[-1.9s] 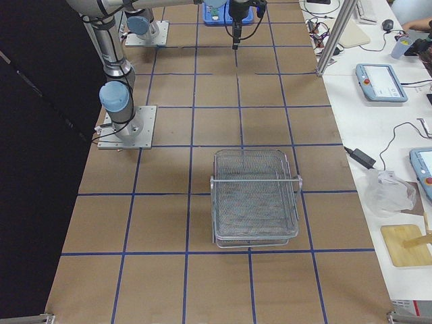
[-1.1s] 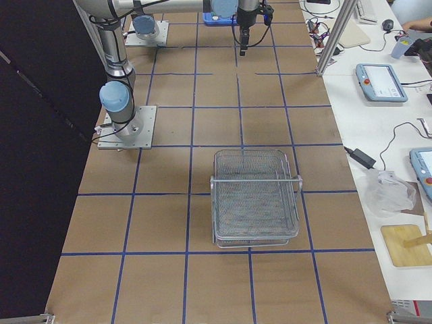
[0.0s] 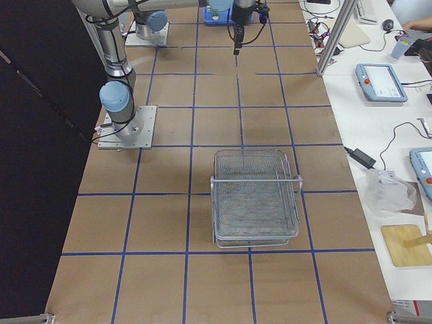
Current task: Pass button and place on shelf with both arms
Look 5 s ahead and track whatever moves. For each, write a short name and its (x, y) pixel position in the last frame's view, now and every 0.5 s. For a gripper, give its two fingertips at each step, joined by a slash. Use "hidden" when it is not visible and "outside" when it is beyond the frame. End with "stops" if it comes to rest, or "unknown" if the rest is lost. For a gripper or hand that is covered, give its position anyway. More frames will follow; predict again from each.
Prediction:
right gripper: (236, 55)/(236, 44) (235, 55)/(235, 44) (235, 55)/(235, 45) (235, 55)/(235, 45) (235, 55)/(235, 45) (234, 52)/(232, 41) (234, 47)/(228, 36) (236, 43)/(224, 35) (237, 40)/(221, 35) (238, 36)/(217, 34) (239, 36)/(217, 35)

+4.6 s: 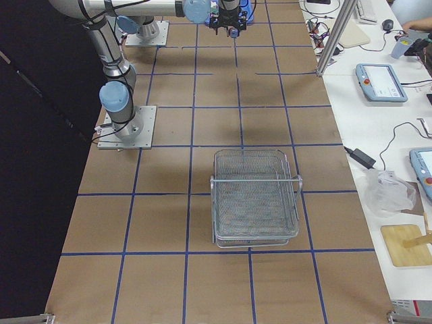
red and blue push button: (234, 32) (230, 30) (227, 29) (226, 27) (225, 26) (224, 27) (223, 29) (223, 30) (223, 32) (233, 60) (240, 94)
right gripper: (238, 36)/(217, 34) (239, 36)/(217, 35) (239, 36)/(218, 35) (237, 34)/(216, 33) (235, 32)/(213, 31) (231, 31)/(214, 31) (227, 31)/(218, 31) (227, 32)/(219, 32) (227, 34)/(219, 34) (238, 63)/(229, 62) (245, 97)/(235, 95)
left gripper: (234, 30)/(234, 26) (230, 28)/(230, 25) (227, 27)/(227, 23) (226, 25)/(226, 22) (225, 24)/(225, 21) outside outside outside outside outside outside

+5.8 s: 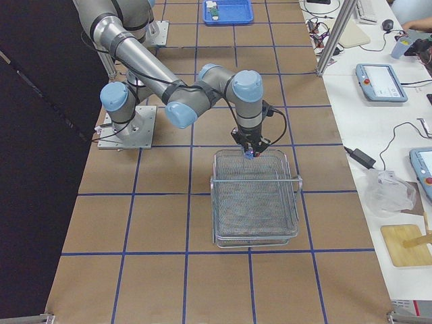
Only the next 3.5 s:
red and blue push button: (249, 152) (249, 156) (250, 160) stops
right gripper: (254, 155)/(244, 151) (254, 139)/(241, 132) (253, 123)/(238, 112) (250, 103)/(235, 90) (240, 69)/(232, 57) (236, 52)/(231, 41) (236, 49)/(233, 39) (236, 47)/(235, 36)

